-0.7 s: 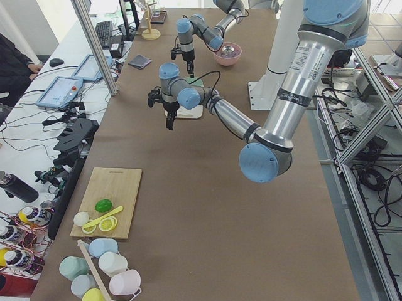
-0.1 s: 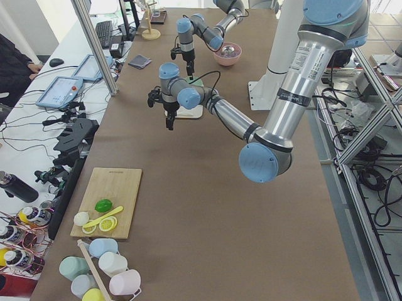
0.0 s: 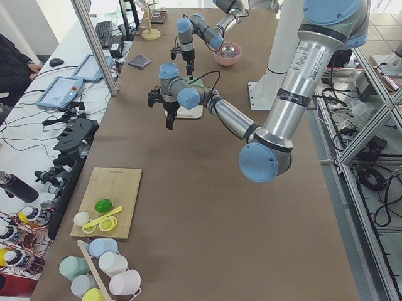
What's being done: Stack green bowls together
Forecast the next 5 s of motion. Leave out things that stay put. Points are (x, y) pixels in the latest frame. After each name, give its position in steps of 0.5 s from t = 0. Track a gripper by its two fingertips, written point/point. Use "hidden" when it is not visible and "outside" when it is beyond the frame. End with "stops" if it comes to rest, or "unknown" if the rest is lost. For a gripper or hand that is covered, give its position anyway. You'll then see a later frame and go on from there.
robot's left gripper: (171, 129)/(175, 117) (167, 129)/(170, 116) (158, 133)/(162, 119) (146, 151)/(153, 136) (144, 185)/(152, 166) (150, 206)/(156, 185) (155, 214)/(160, 193) (158, 226)/(163, 203) stops
robot's right gripper: (190, 79)/(191, 72) (186, 72)/(188, 65) (183, 52)/(184, 45) (180, 30)/(180, 23) (179, 15)/(179, 9) (185, 9)/(185, 4) (191, 9)/(192, 4) (193, 7)/(194, 3) (197, 4)/outside stops

